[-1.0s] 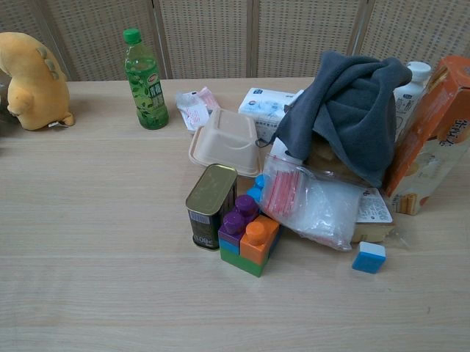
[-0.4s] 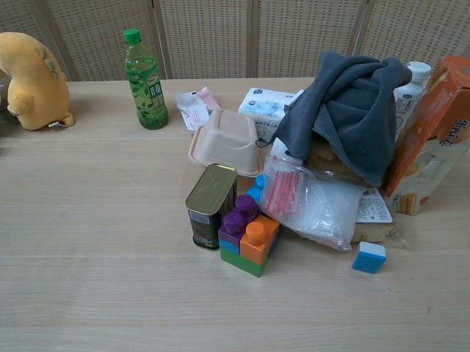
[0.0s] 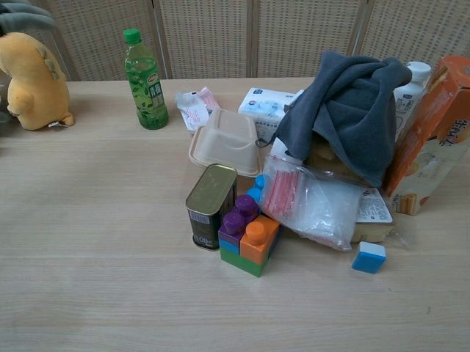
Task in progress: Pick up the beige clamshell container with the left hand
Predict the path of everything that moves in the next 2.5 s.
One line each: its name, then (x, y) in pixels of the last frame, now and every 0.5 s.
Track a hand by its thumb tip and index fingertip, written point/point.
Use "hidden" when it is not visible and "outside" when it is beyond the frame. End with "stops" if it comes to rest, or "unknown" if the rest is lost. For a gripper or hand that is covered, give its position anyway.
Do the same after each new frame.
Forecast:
beige clamshell container: (226, 142) (226, 142) (226, 142) (227, 143) (229, 142) (228, 128)
left robot hand: (0, 94)/(57, 26) (102, 150)/(163, 88) (151, 155)/(208, 97) (189, 161)/(244, 110) (203, 163)/(244, 127) (208, 144)/(239, 112)

